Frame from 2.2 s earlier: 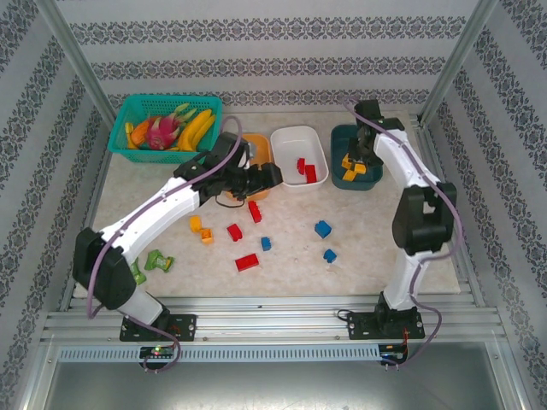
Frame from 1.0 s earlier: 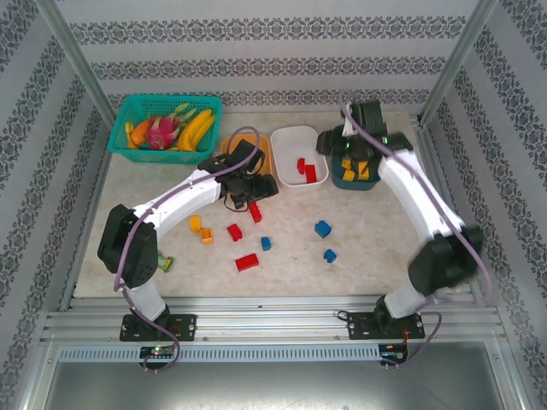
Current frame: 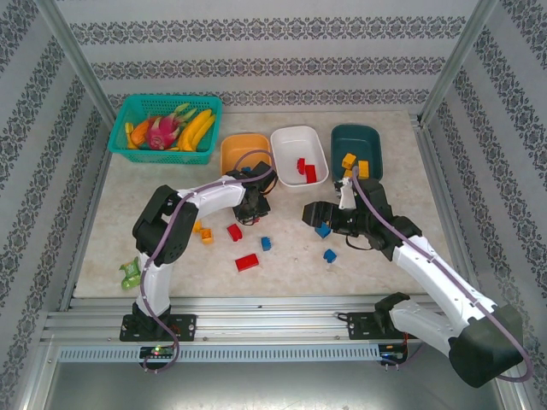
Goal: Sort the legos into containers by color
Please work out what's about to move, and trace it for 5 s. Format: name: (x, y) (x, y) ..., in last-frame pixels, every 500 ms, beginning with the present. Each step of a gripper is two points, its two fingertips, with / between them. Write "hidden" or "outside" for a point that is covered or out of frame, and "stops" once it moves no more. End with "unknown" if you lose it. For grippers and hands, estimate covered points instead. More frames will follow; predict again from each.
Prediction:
narrow red lego brick: (255, 212) (270, 195) (291, 174) (293, 171) hidden hidden (295, 178) (295, 178) hidden hidden hidden
robot's left gripper: (250, 218)/(259, 215) (262, 210)/(269, 207) (295, 171)/(301, 170) (289, 172)/(297, 170) (289, 176)/(302, 172) (253, 150)/(272, 139) (163, 251)/(182, 238) (139, 265)/(160, 251) (136, 268)/(158, 255) (148, 264)/(169, 253) (223, 201)/(244, 193)
robot's right gripper: (303, 214)/(323, 219) (306, 195)/(326, 200) (320, 176)/(340, 185) (326, 182)/(347, 192) (324, 183)/(344, 194) (292, 189)/(316, 191) (214, 221)/(237, 212) (201, 238)/(222, 232) (200, 240)/(217, 236) (211, 237)/(220, 234) (315, 162)/(324, 165)

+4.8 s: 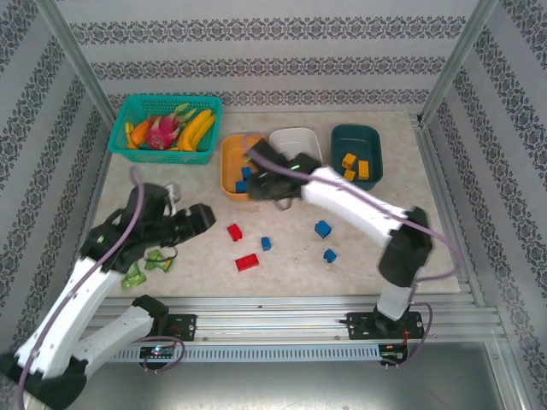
small yellow lego brick: hidden (348, 163) (354, 138) hidden hidden (344, 148) (344, 148) (344, 148) (344, 148) hidden hidden
small blue lego brick: (266, 243) (266, 243) (266, 243) (266, 243) (266, 243) (266, 243) (266, 243) (269, 238) (259, 189) (258, 170) (261, 176)
robot's left gripper: (192, 228)/(213, 218) (259, 181)/(280, 175) (283, 167)/(304, 162) (281, 168)/(303, 162) (265, 187)/(287, 182) (256, 231)/(277, 228) (260, 242)/(276, 240) (266, 240)/(273, 240) (256, 180)/(262, 178) (256, 168)/(261, 167) (251, 174)/(266, 169)
robot's right gripper: (255, 192)/(265, 192) (347, 158)/(356, 161) (352, 136)/(360, 140) (341, 145)/(352, 150) (333, 128)/(349, 134) (303, 232)/(326, 233) (305, 240)/(327, 241) (304, 240)/(326, 242) (292, 204)/(313, 207) (286, 176)/(307, 182) (285, 177)/(306, 182)

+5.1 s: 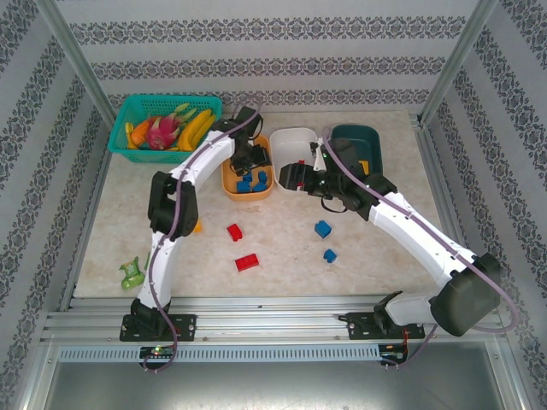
yellow lego brick: (196, 224) (196, 224) (196, 224) (196, 224) hidden hidden (358, 148) stops
robot's left gripper: (249, 172)/(265, 167) (193, 207)/(215, 198) (148, 259)/(177, 247) (141, 266)/(171, 255) (142, 266)/(171, 256) (195, 226)/(219, 219) (268, 184)/(290, 178) (293, 179)/(314, 174) (299, 184)/(319, 180) (301, 194)/(323, 190) (304, 222)/(328, 221)
robot's right gripper: (282, 177)/(303, 182) (237, 206)/(259, 203) (186, 219)/(211, 215) (186, 227)/(206, 223) (196, 225)/(205, 223) (277, 161)/(287, 162) (353, 145)/(362, 149) (358, 145)/(366, 148) (355, 146)/(365, 151) (350, 137)/(365, 143) (348, 203)/(368, 212)

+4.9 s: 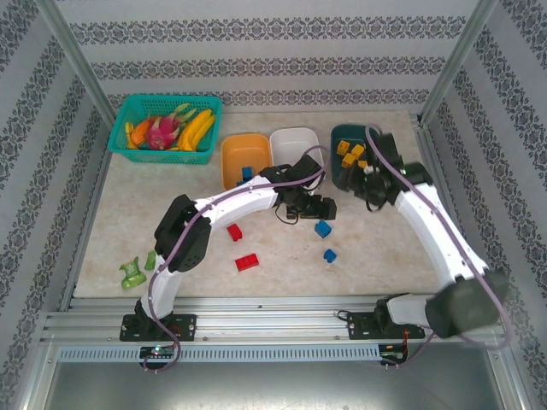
square blue lego brick: (322, 229) (322, 229) (323, 229) (317, 222) (281, 181) (260, 165) stops
robot's left gripper: (306, 217)/(330, 217) (307, 233)/(333, 223) (314, 234)/(332, 222) (318, 231)/(326, 226) (286, 188)/(295, 182) (249, 166)/(256, 161) (250, 165)/(260, 160) (247, 159)/(262, 149) (216, 201)/(236, 190) (168, 246)/(188, 233) (163, 253)/(183, 240)
robot's right gripper: (344, 183)/(363, 192) (340, 237)/(361, 246) (339, 244)/(360, 251) (340, 246)/(360, 253) (320, 227)/(336, 233) (287, 195)/(303, 202) (284, 193)/(300, 200) (279, 205)/(299, 209) (287, 230)/(309, 228) (227, 242)/(249, 231) (234, 237)/(243, 231)

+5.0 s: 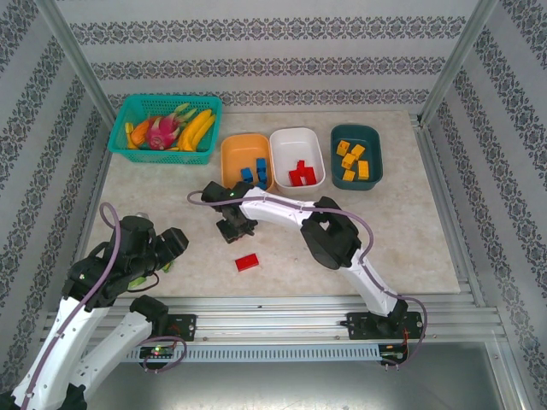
small red lego brick: (234, 232) hidden (282, 159) (285, 164) (285, 166) (285, 166) (285, 166) (285, 166) (285, 166) hidden (285, 166)
robot's left gripper: (163, 253)/(183, 240) (183, 243)/(203, 230) (213, 208)/(232, 198) (223, 202)/(243, 192) (246, 176)/(268, 172) (281, 205)/(305, 213) (319, 250)/(338, 268) (322, 251)/(339, 269) (322, 257)/(332, 266) (320, 249)/(327, 256) (266, 174)/(275, 174)
robot's right gripper: (234, 237)/(243, 231) (259, 191)/(268, 189) (279, 157)/(288, 158) (281, 164)/(293, 167) (280, 154)/(297, 158) (333, 165)/(355, 171) (376, 207)/(399, 221) (380, 213)/(403, 228) (379, 213)/(402, 228) (377, 212)/(399, 225) (328, 200)/(347, 211)

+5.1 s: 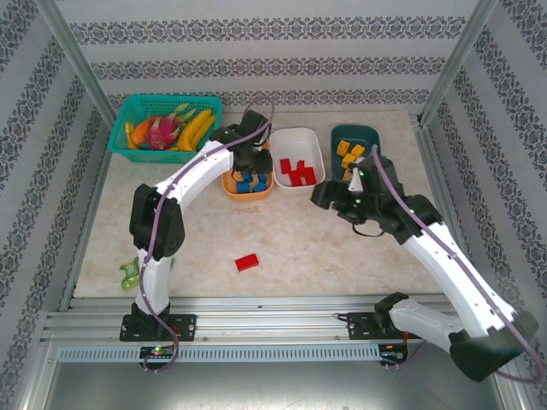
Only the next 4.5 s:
long red lego brick: (247, 262) (247, 262) (247, 262) (247, 262) (247, 262) (247, 263) (245, 263) (258, 239) (290, 172) (294, 155)
robot's left gripper: (258, 170)/(267, 169) (245, 154)/(253, 153) (241, 163)/(255, 159) (229, 146)/(250, 138) (180, 212)/(204, 200) (165, 239)/(188, 226) (163, 243)/(186, 229) (176, 238)/(197, 226) (211, 198)/(230, 185) (227, 171)/(246, 159)
robot's right gripper: (314, 197)/(333, 206) (277, 173)/(295, 181) (274, 169)/(292, 177) (263, 197)/(285, 197) (234, 257)/(261, 243) (235, 268)/(262, 255) (238, 266)/(256, 259) (247, 241)/(266, 236) (281, 164)/(300, 166) (288, 147)/(305, 152)

